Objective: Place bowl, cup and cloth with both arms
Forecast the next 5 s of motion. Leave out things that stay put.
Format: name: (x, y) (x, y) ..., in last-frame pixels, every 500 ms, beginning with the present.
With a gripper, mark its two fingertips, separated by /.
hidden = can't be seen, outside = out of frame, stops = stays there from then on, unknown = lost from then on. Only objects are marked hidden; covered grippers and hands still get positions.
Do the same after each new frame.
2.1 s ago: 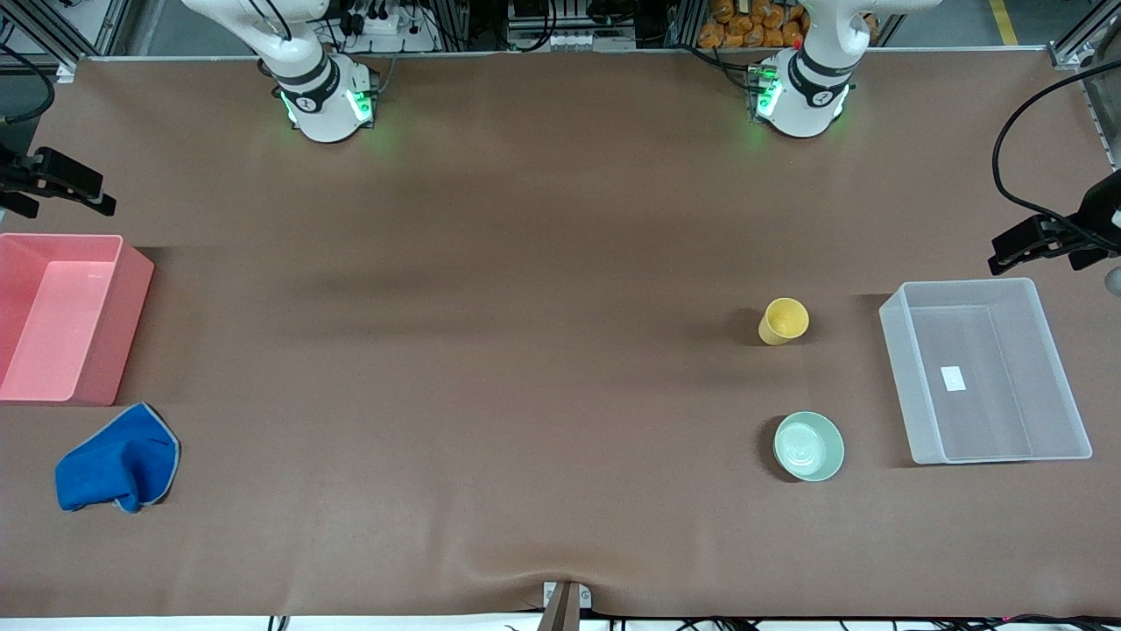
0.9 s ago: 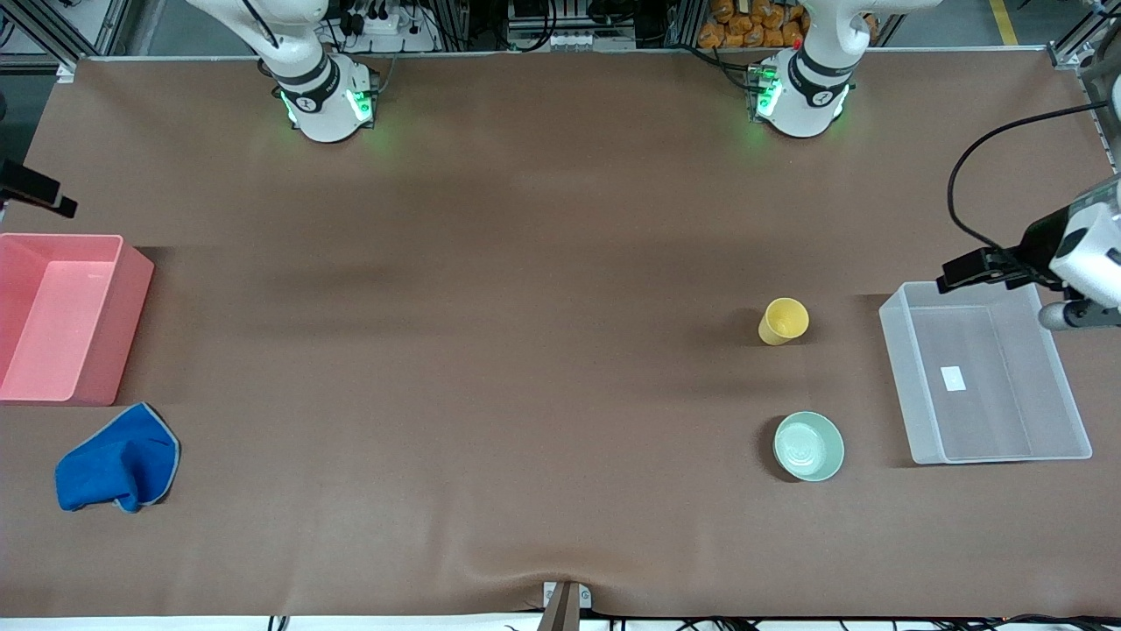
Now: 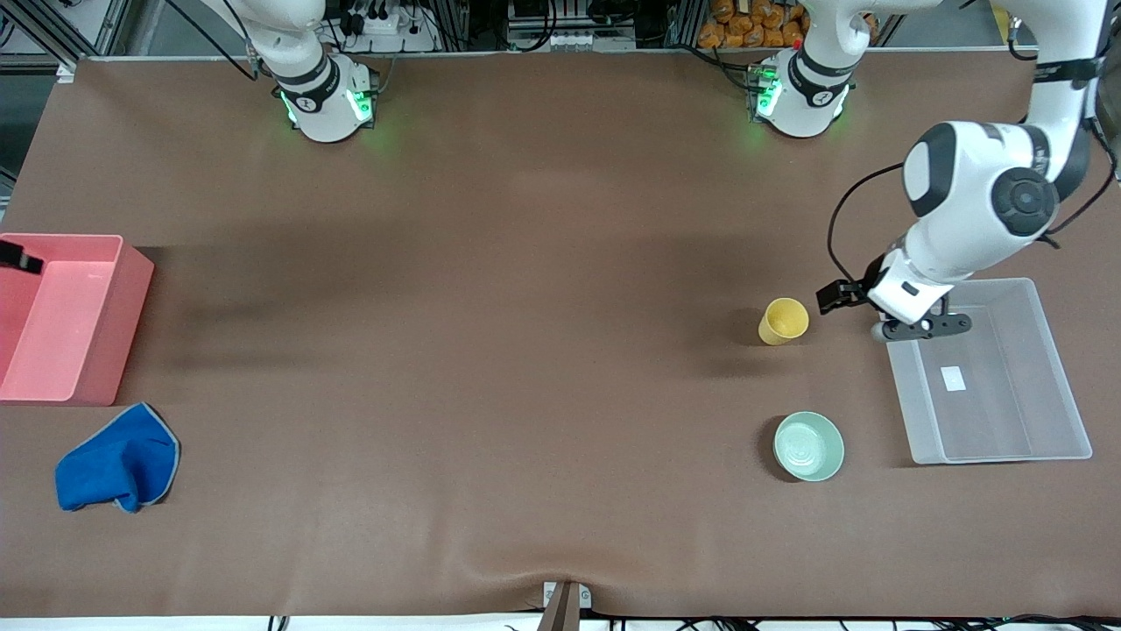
yellow cup: (783, 321) (783, 321) (783, 321) (788, 324) (853, 338) (949, 357) (1003, 381) (978, 401) (974, 407) (970, 413) (969, 415)
robot's left gripper: (824, 309)/(874, 305) (792, 317)/(829, 312) (790, 323)/(816, 319) (802, 323)/(803, 322) (849, 340)/(850, 340) (991, 354)/(993, 354) (1027, 382)/(1029, 382) (1000, 404)/(1002, 404) (989, 411)/(991, 411) (979, 416)/(996, 415) (992, 417)/(1041, 416)
robot's right gripper: outside/(40, 266) (30, 319)/(85, 320) (46, 365)/(103, 363) (65, 399)/(123, 395) (82, 414)/(138, 410) (78, 432)/(133, 427) (75, 447)/(131, 442) (84, 461)/(139, 458) (72, 469)/(129, 467) (70, 476)/(125, 474) (89, 479)/(116, 479)

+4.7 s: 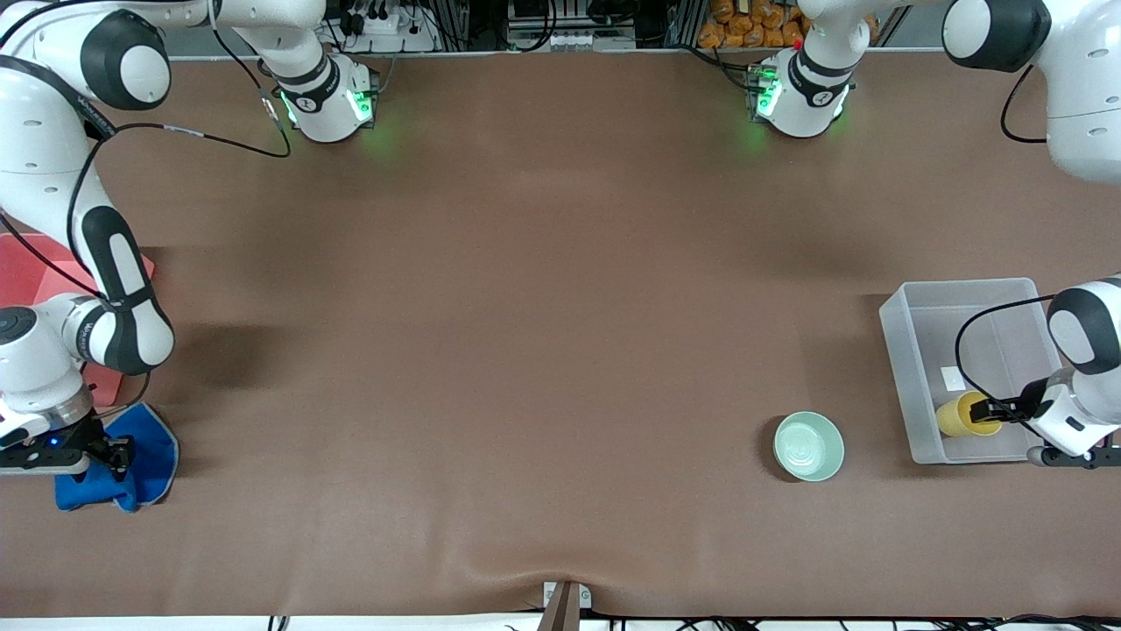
mint green bowl: (807, 447) (807, 447) (807, 447) (807, 447) (807, 447) (807, 447) (812, 453) (842, 454) (935, 415) (990, 376) (984, 354)
blue cloth: (119, 461) (119, 461) (119, 461) (122, 462) (137, 465) (138, 471) (91, 459) (36, 382) (9, 318) (10, 296) (16, 327)
robot's left gripper: (976, 418)/(1009, 417) (1000, 409)/(1050, 409) (956, 417)/(1010, 414) (895, 432)/(941, 427) (845, 446)/(884, 439) (838, 448)/(870, 441) (832, 448)/(839, 446) (858, 451)/(860, 451) (952, 420)/(954, 420) (1023, 370)/(1025, 370) (1015, 347)/(1017, 347)
robot's right gripper: (79, 478)/(119, 477) (92, 480)/(116, 479) (109, 481)/(111, 481) (111, 482)/(112, 481) (125, 487)/(126, 487) (116, 486)/(117, 485) (47, 470)/(48, 470) outside outside outside outside

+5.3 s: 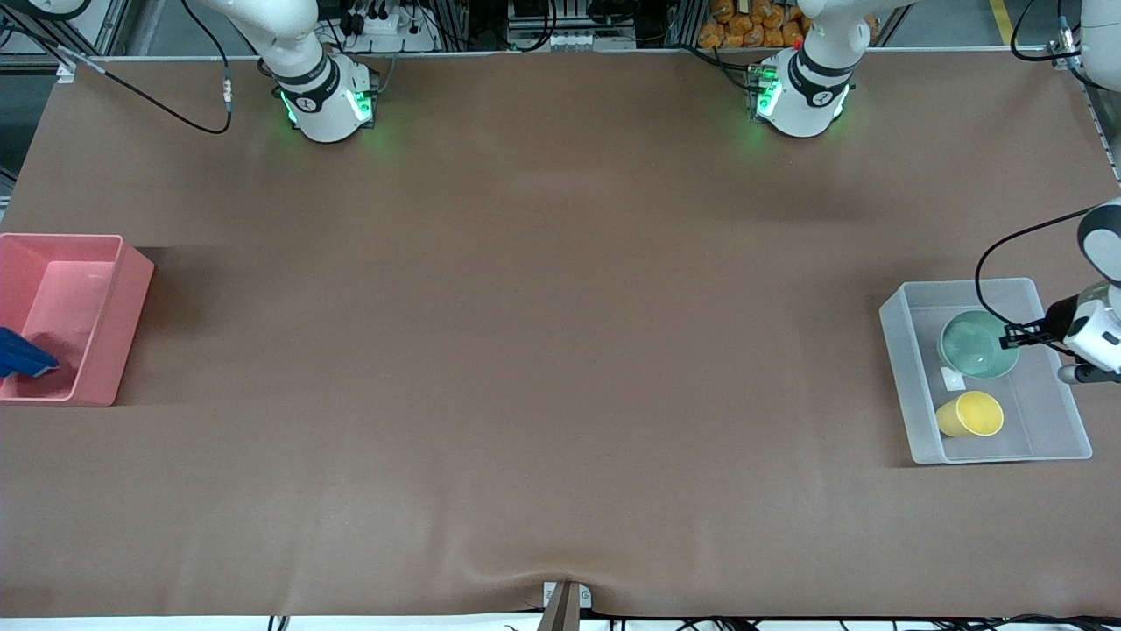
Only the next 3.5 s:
mint green bowl: (977, 344) (960, 342) stops
blue cloth: (14, 354) (39, 363) stops
robot's left gripper: (1005, 344)/(1006, 344) (984, 342)/(985, 341) (971, 340)/(983, 340) (985, 355)/(1035, 357) (1002, 367)/(1062, 375) (959, 353)/(1020, 351) (954, 276)/(1023, 273) (959, 275)/(1028, 271)
robot's right gripper: outside outside outside outside outside/(18, 310) outside/(38, 221) (15, 168)/(86, 176) (26, 195)/(99, 198)

